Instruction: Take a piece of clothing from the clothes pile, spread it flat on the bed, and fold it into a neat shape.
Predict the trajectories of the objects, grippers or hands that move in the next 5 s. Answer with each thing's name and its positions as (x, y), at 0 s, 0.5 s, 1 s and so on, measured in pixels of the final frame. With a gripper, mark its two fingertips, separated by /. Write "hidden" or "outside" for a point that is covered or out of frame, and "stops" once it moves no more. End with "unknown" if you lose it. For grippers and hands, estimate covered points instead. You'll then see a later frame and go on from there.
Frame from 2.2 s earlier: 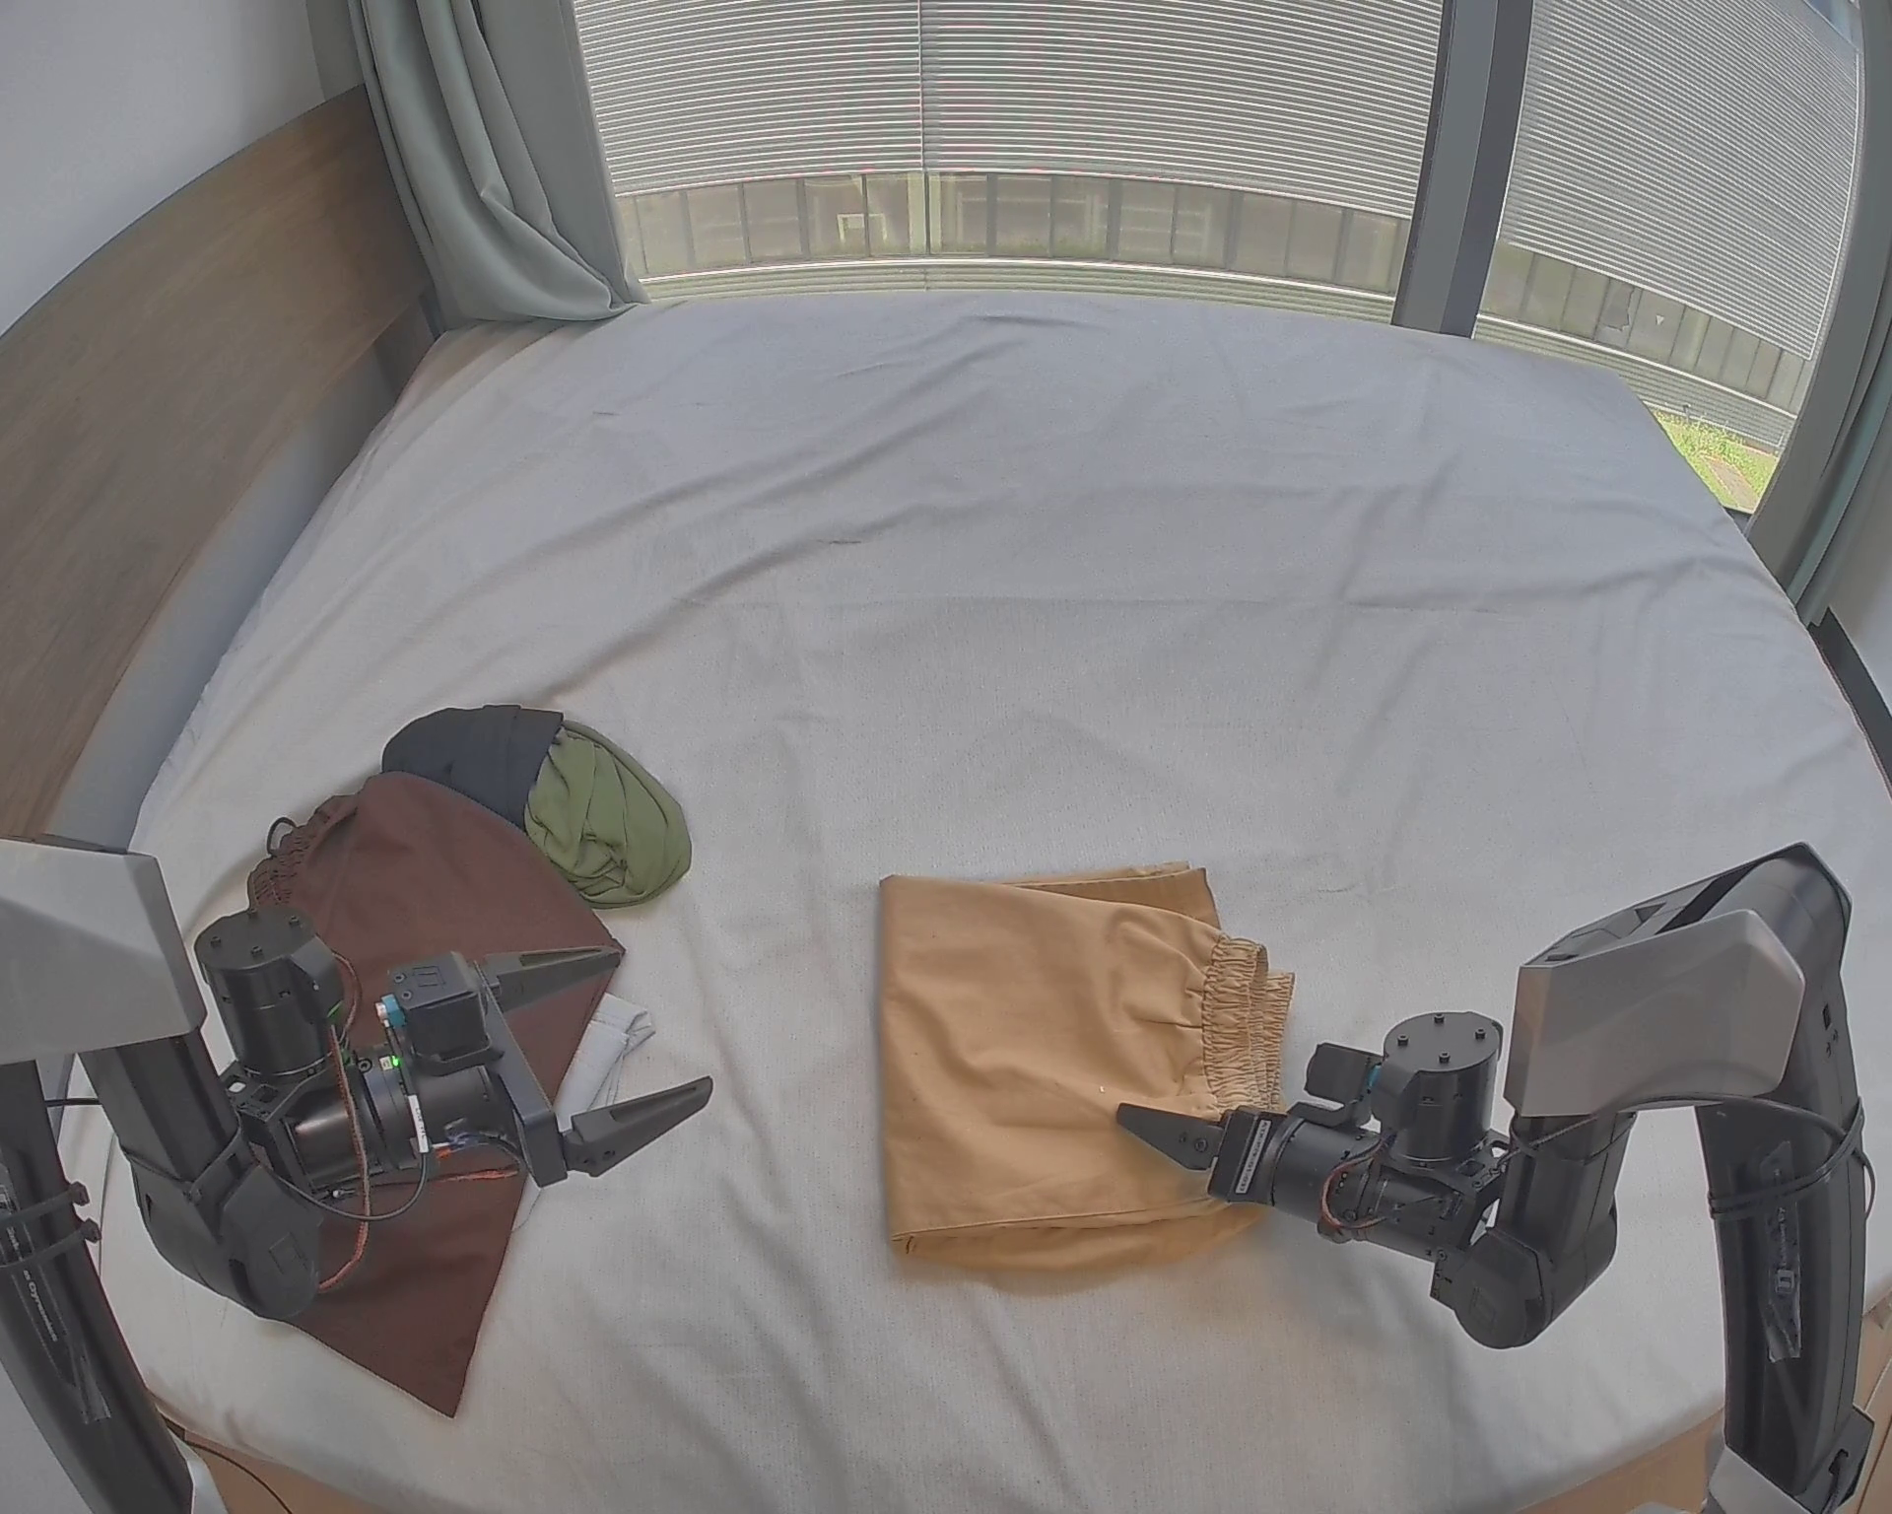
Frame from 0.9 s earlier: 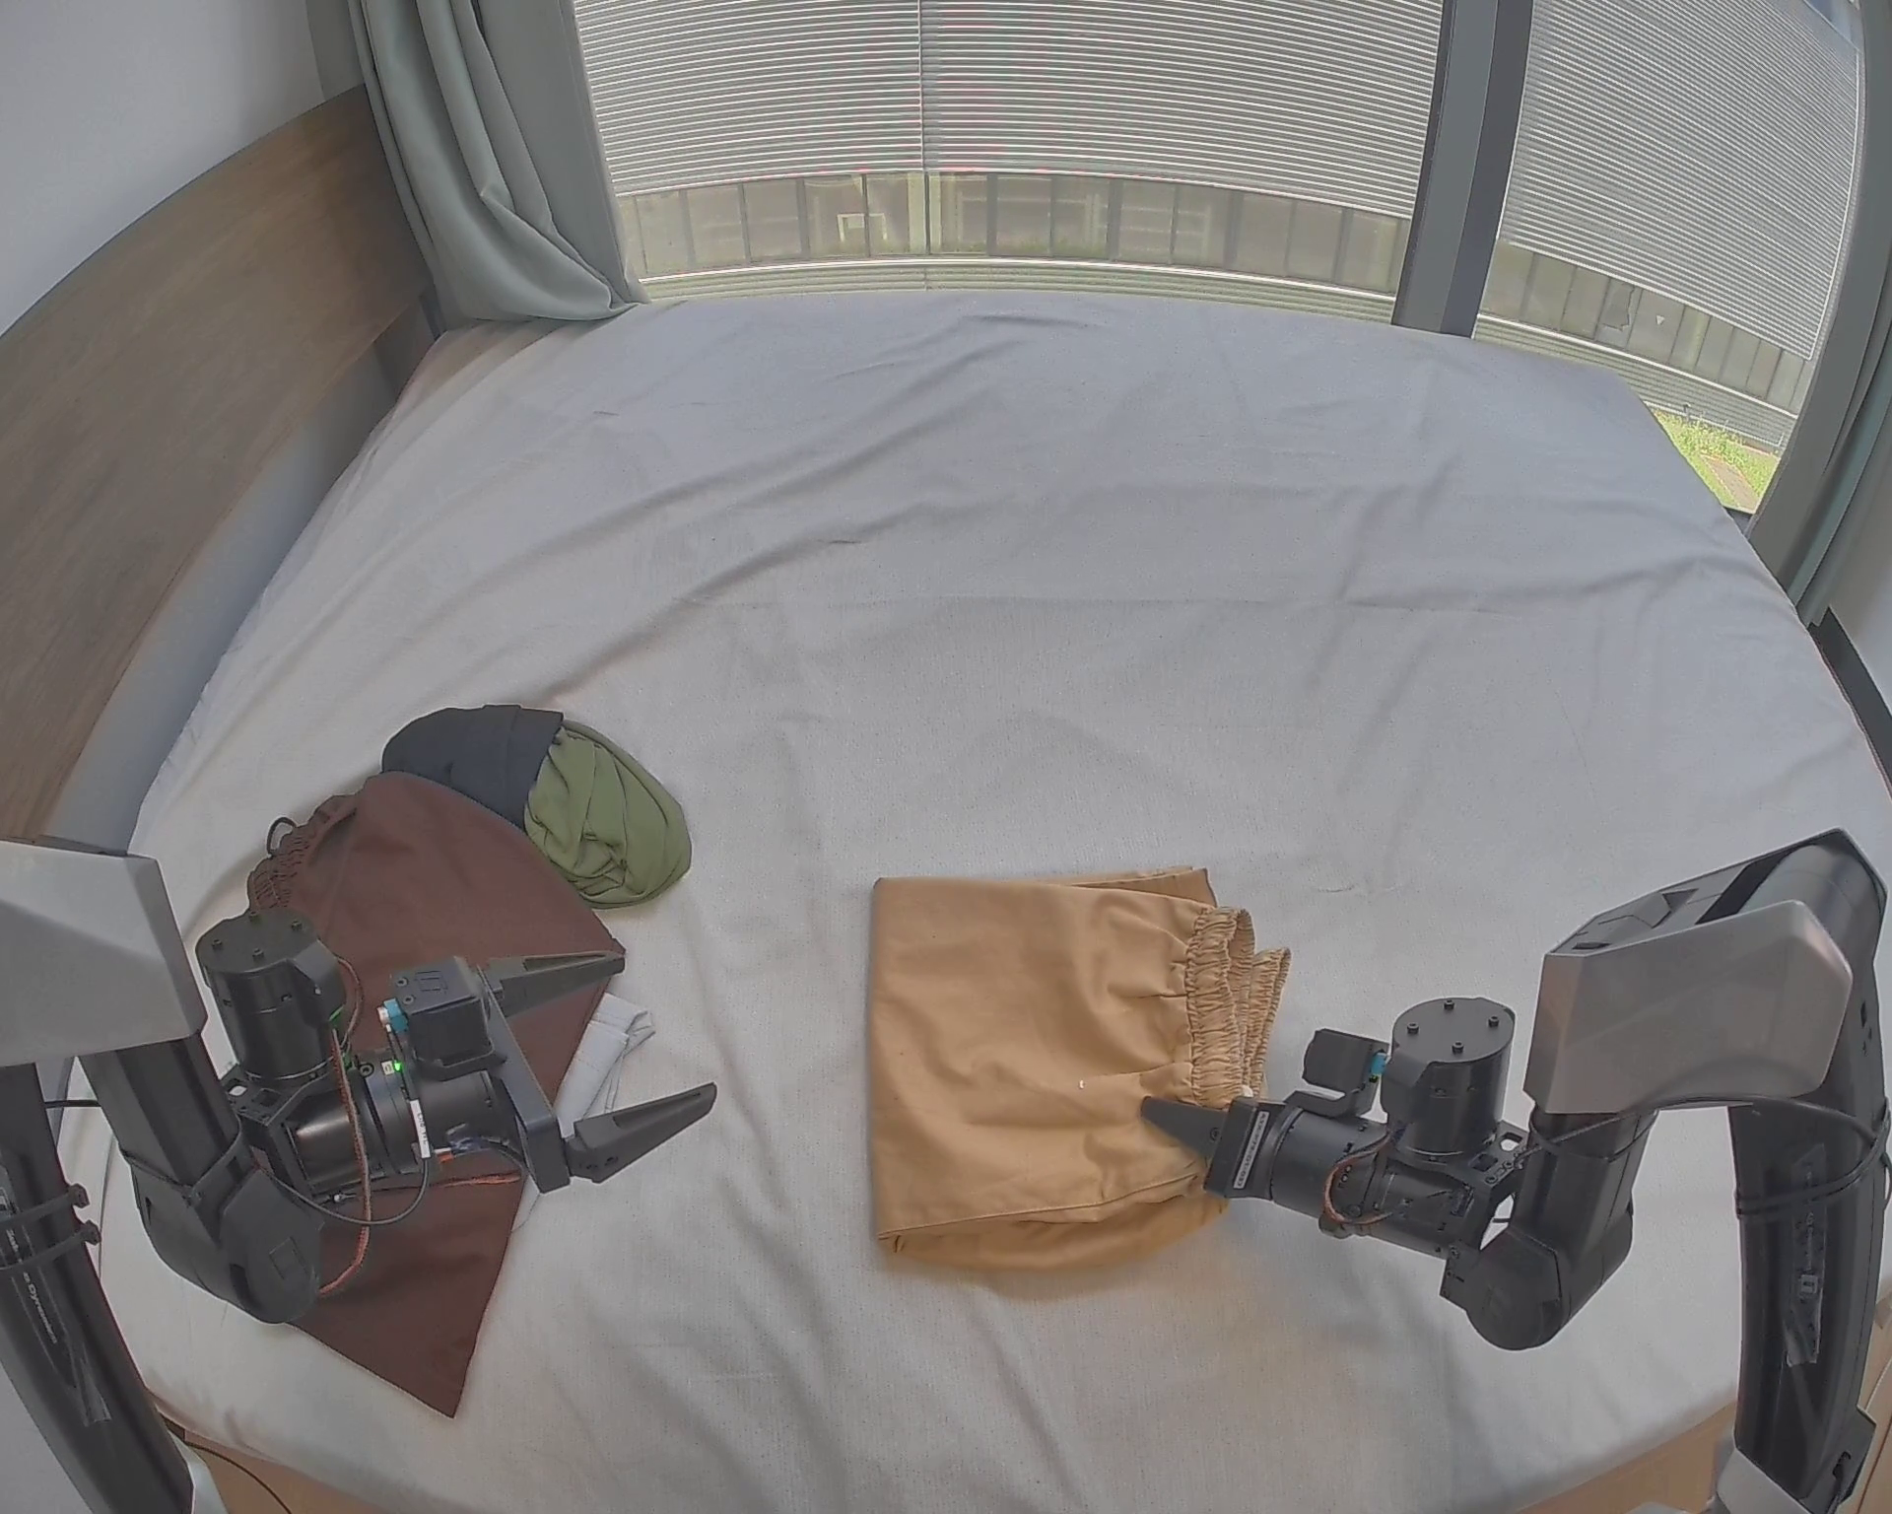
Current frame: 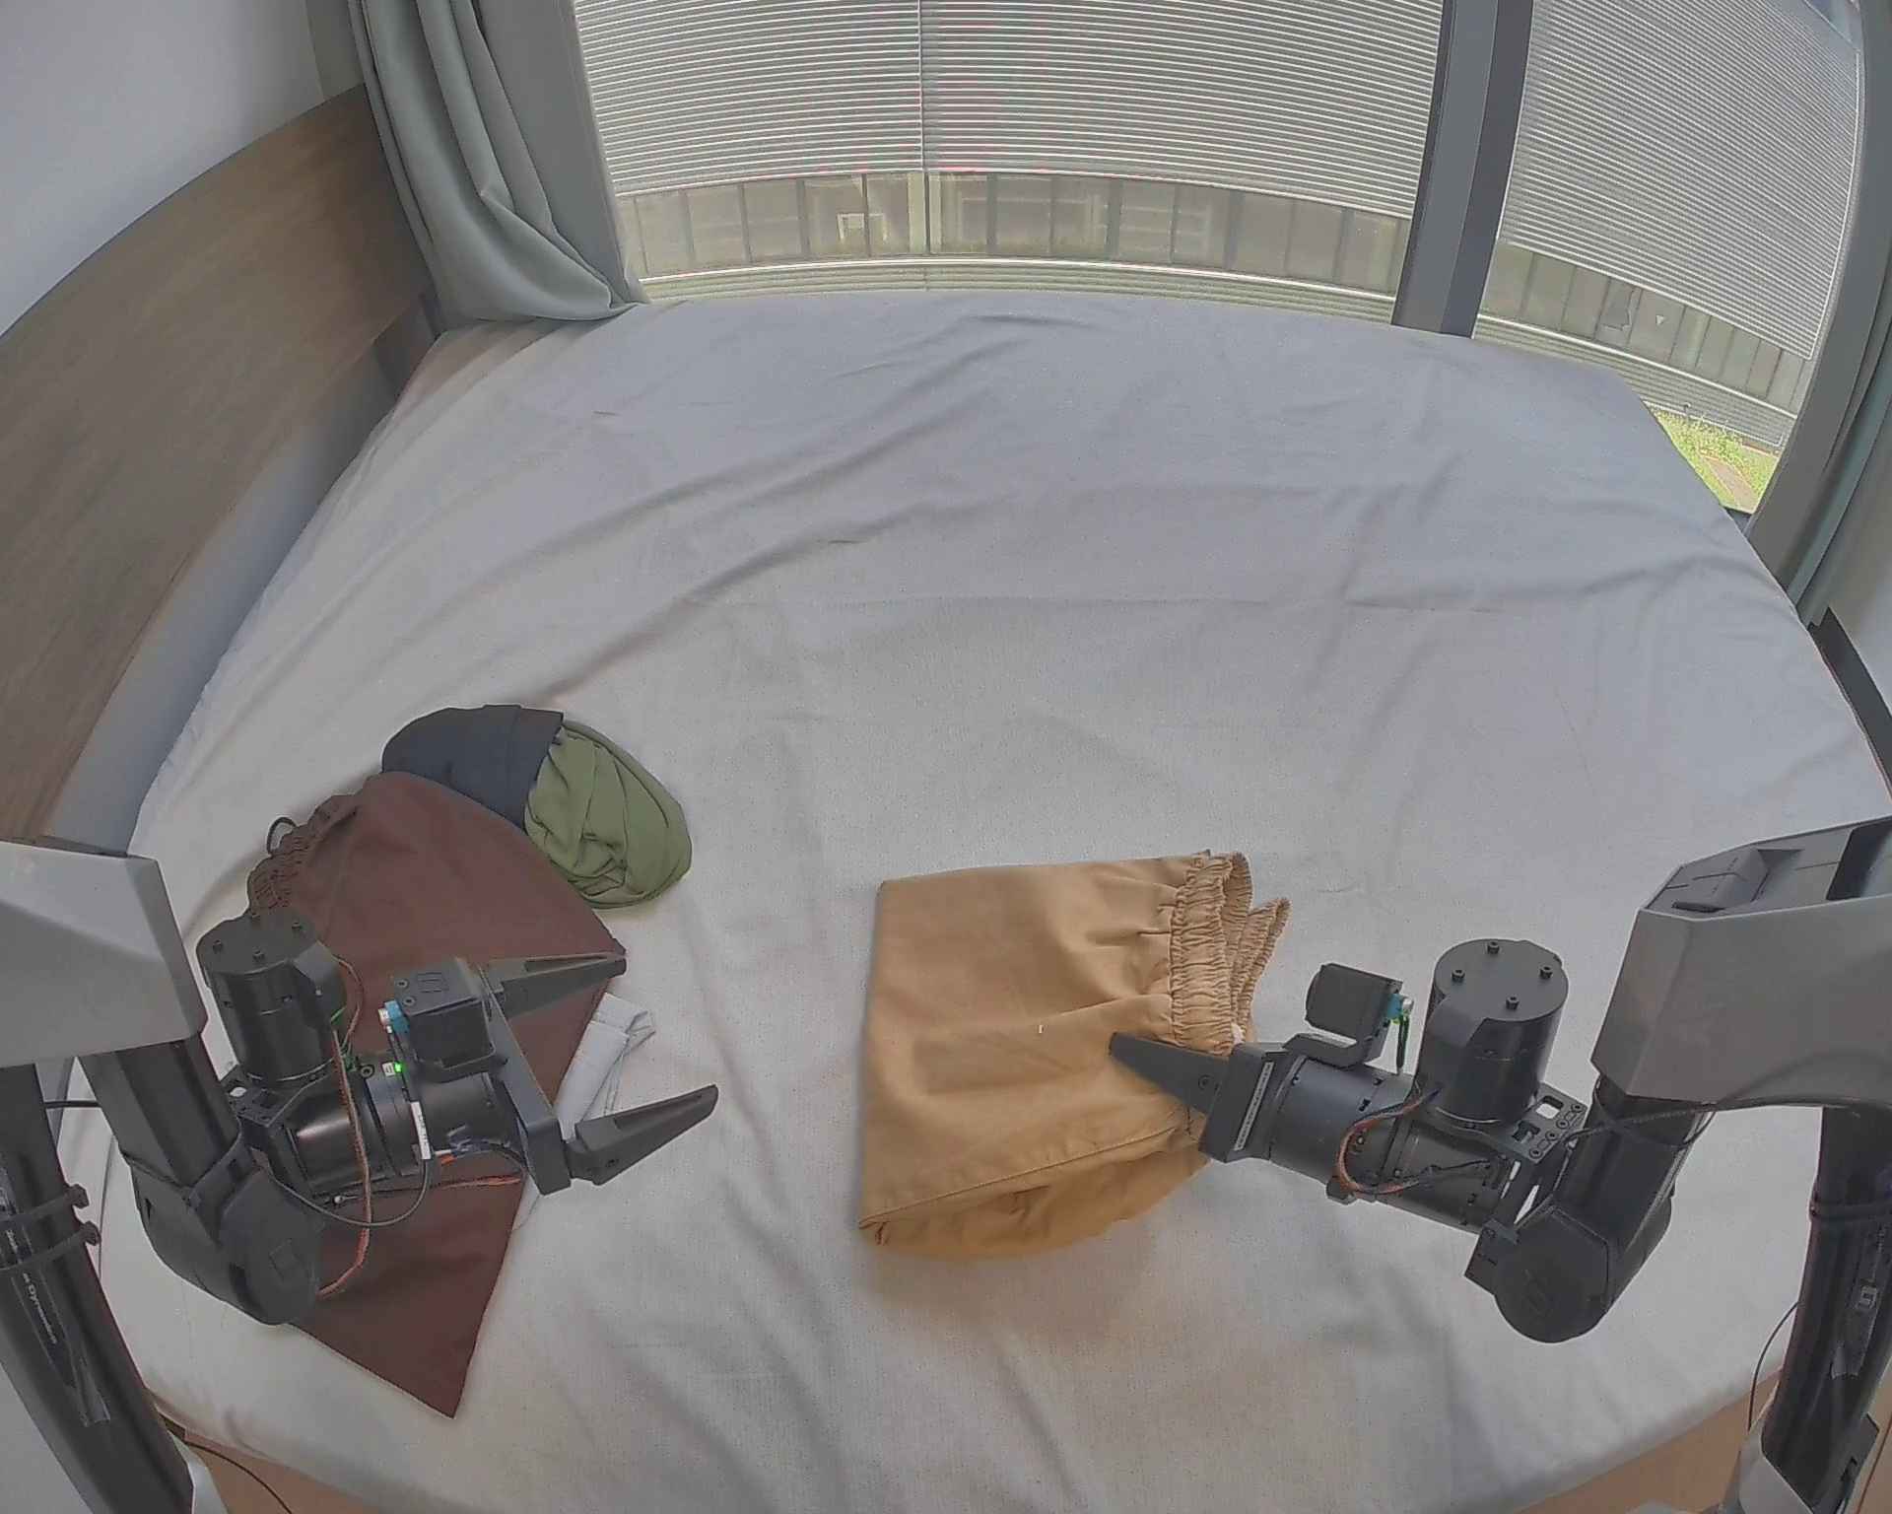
tan folded shorts: (1049, 1044) (1028, 1018) (1011, 976) (1005, 897) (990, 798) (960, 752) (945, 782) (918, 720) (926, 740) (958, 819) (964, 831)
robot's right gripper: (1117, 1037)/(1138, 1037) (1083, 990)/(1104, 989) (1069, 902)/(1086, 903) (1070, 812)/(1087, 816) (1049, 692)/(1067, 701) (985, 678)/(1003, 687) (989, 702)/(1007, 710) (963, 613)/(982, 623) (974, 691)/(993, 699) (1044, 789)/(1063, 795) (1050, 844)/(1069, 848)

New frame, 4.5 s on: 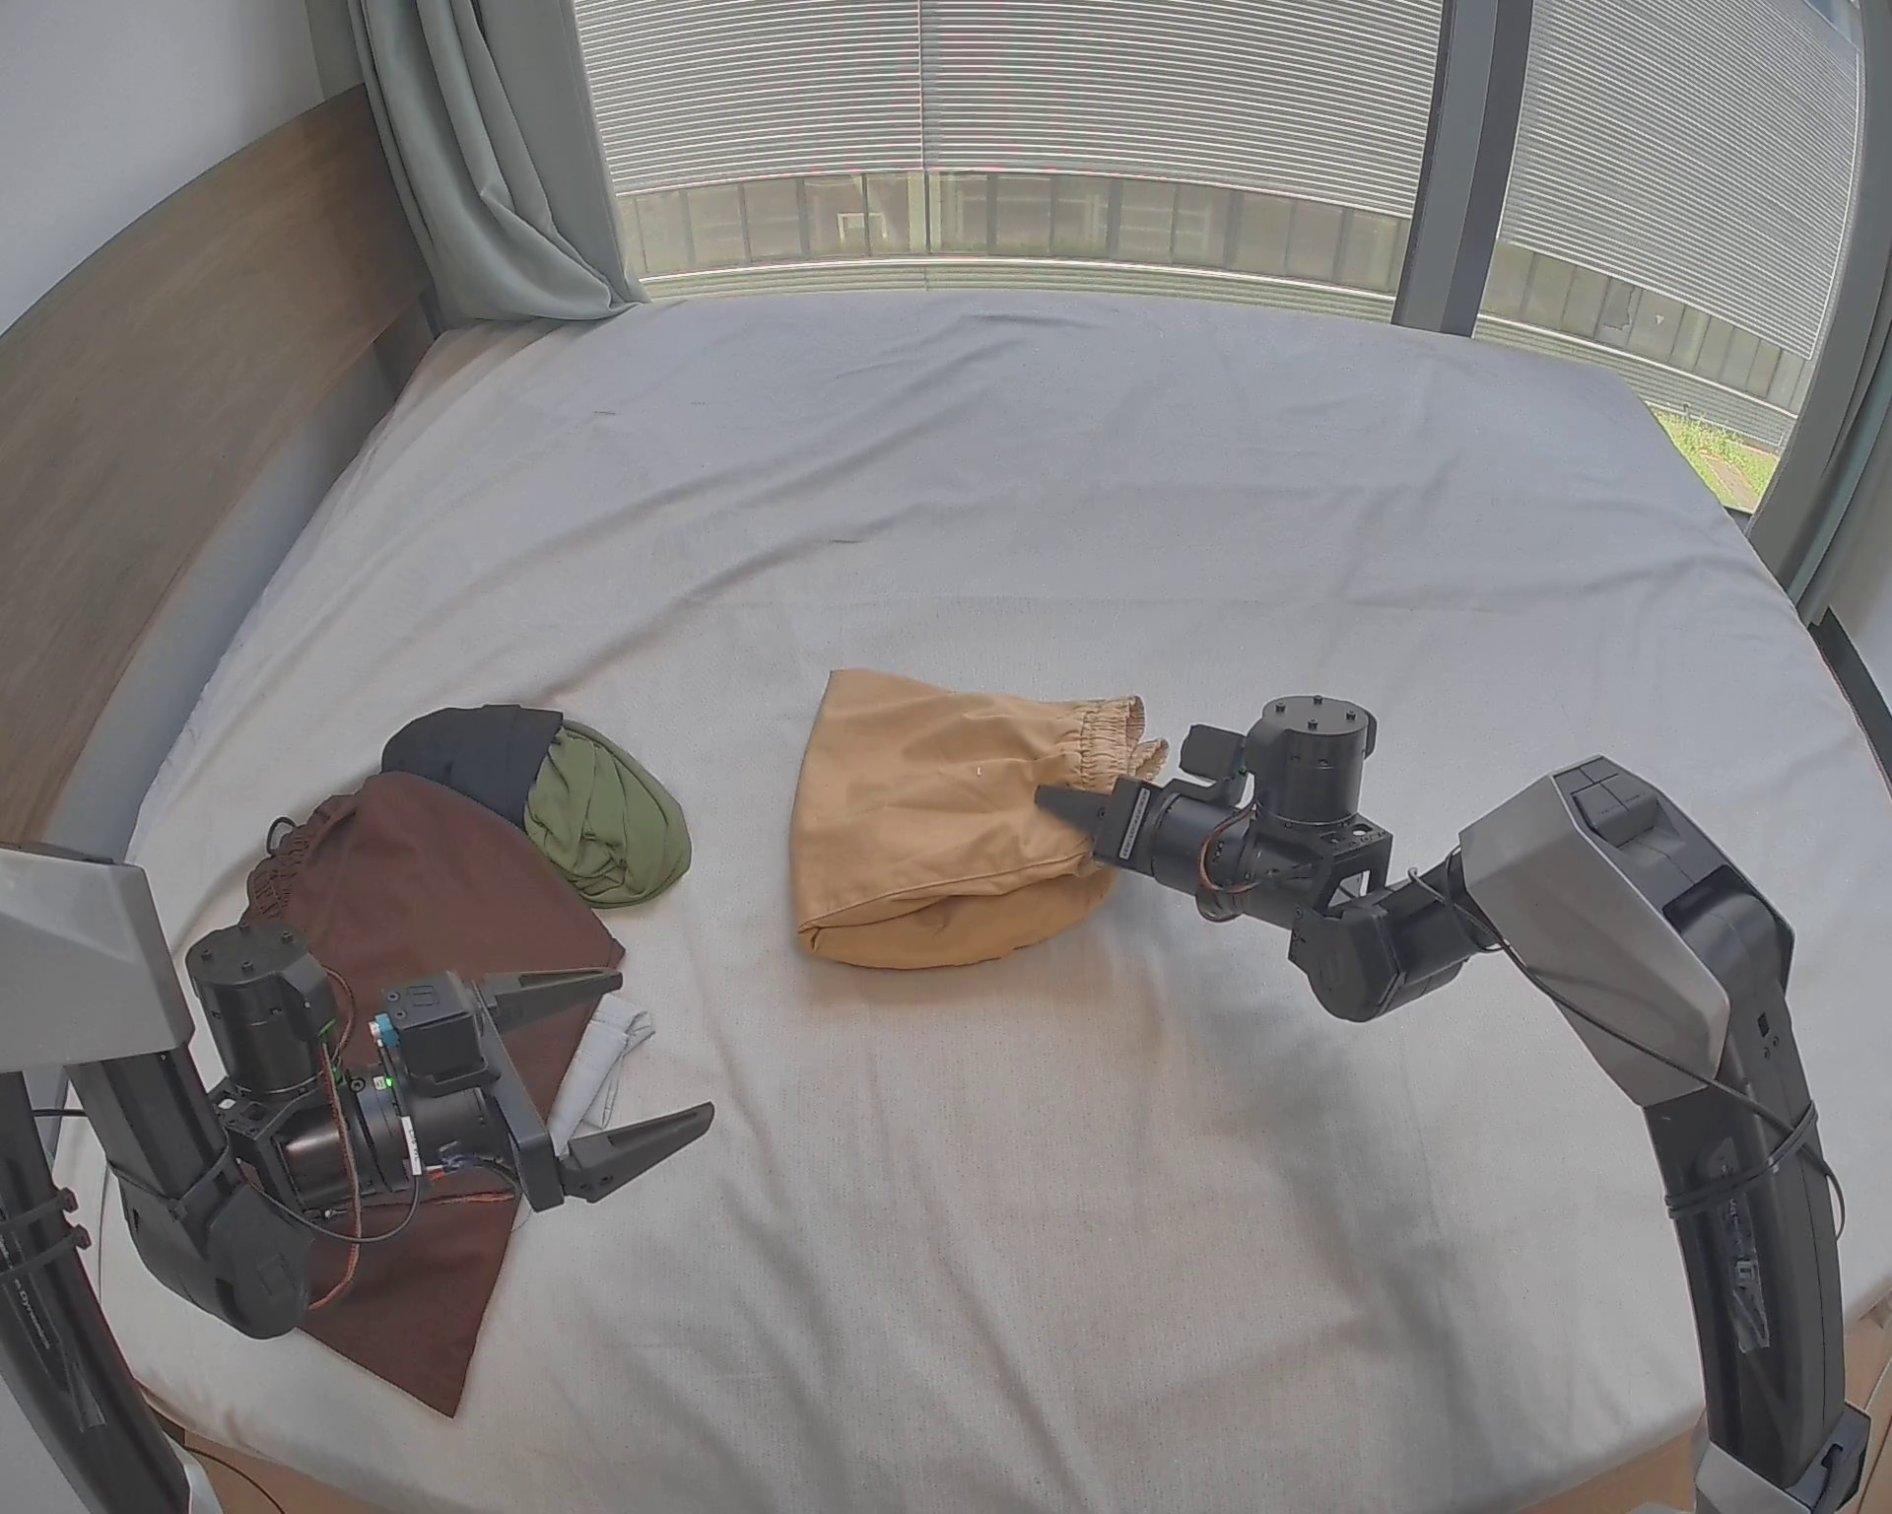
robot's left gripper: (622, 985)/(708, 1114) (622, 984)/(709, 1112) (624, 982)/(710, 1111) (623, 979)/(710, 1109) (622, 977)/(709, 1107) (623, 976)/(710, 1105) (623, 975)/(709, 1105) (622, 978)/(709, 1107) (622, 976)/(709, 1106) (639, 970)/(725, 1103) (666, 977)/(754, 1126)
robot's right gripper: (1044, 789)/(1063, 795) (1050, 844)/(1069, 848) (1022, 847)/(1102, 867) (1034, 960)/(1121, 965) (946, 1013)/(1035, 999) (938, 779)/(1025, 791) (994, 746)/(1079, 765) (1002, 821)/(1086, 832) (1010, 784)/(1096, 799) (1036, 694)/(1126, 713) (1122, 784)/(1233, 762)

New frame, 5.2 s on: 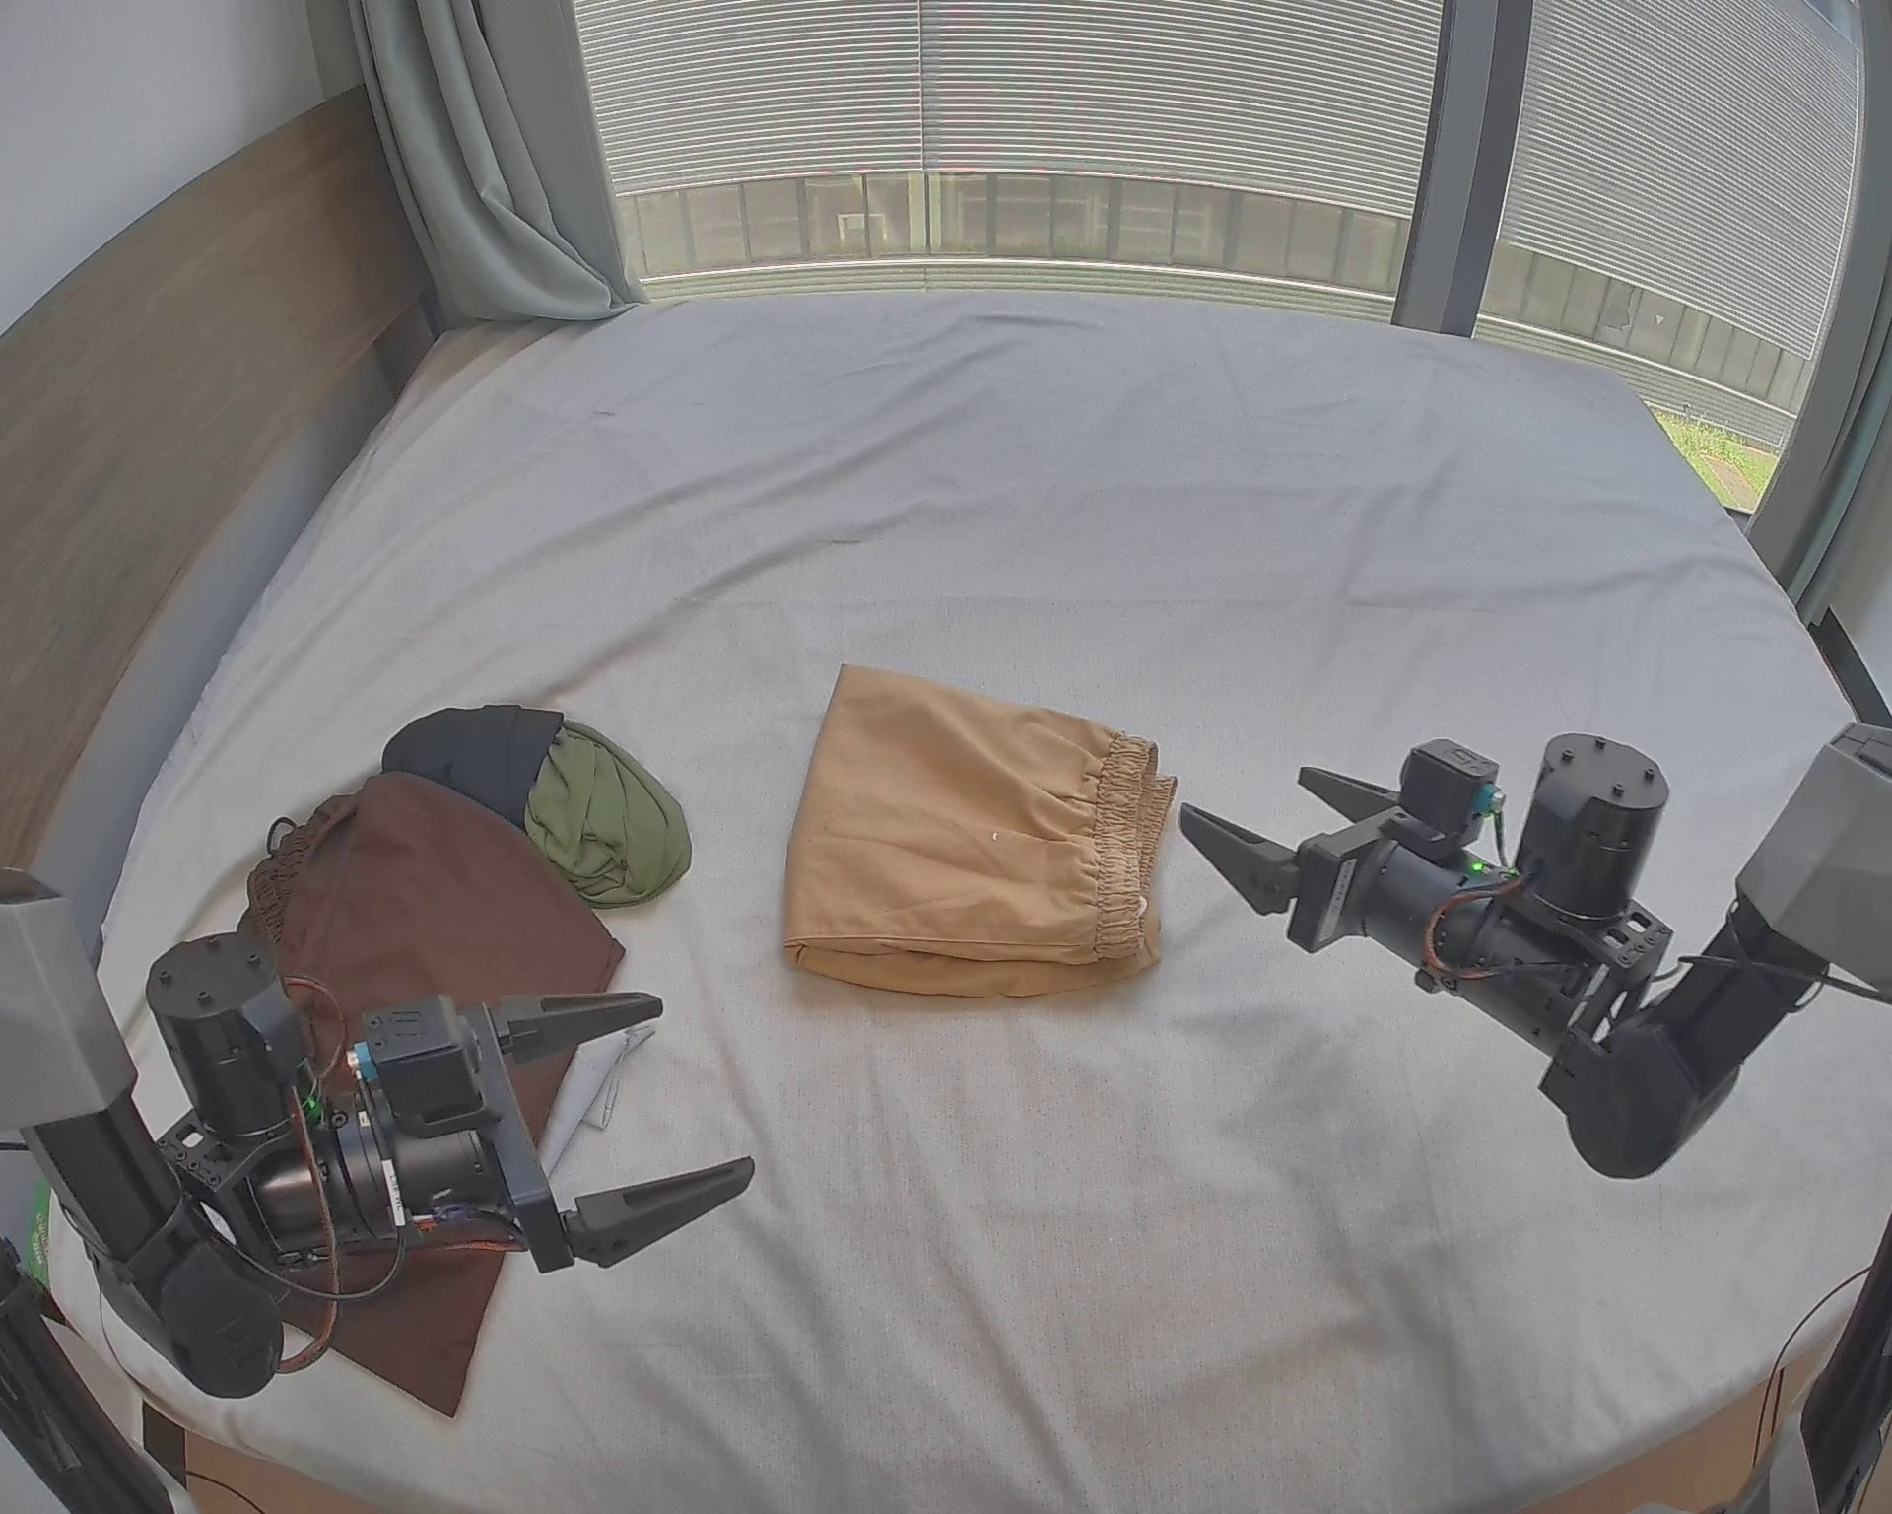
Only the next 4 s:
robot's left gripper: (659, 1012)/(745, 1168) (671, 1050)/(756, 1239) (661, 1044)/(760, 1286) (485, 1018)/(597, 1298) (243, 1090)/(355, 1365) (152, 1168)/(272, 1429) (128, 1238)/(264, 1439) (101, 1254)/(238, 1361) (87, 1269)/(222, 1346)
robot's right gripper: (1191, 807)/(1307, 770) (1344, 792)/(1462, 762) (1486, 800)/(1596, 772) (1722, 812)/(1805, 773) (1857, 935)/outside (1852, 1189)/outside (1812, 1235)/outside (1798, 1255)/outside (1803, 1247)/outside

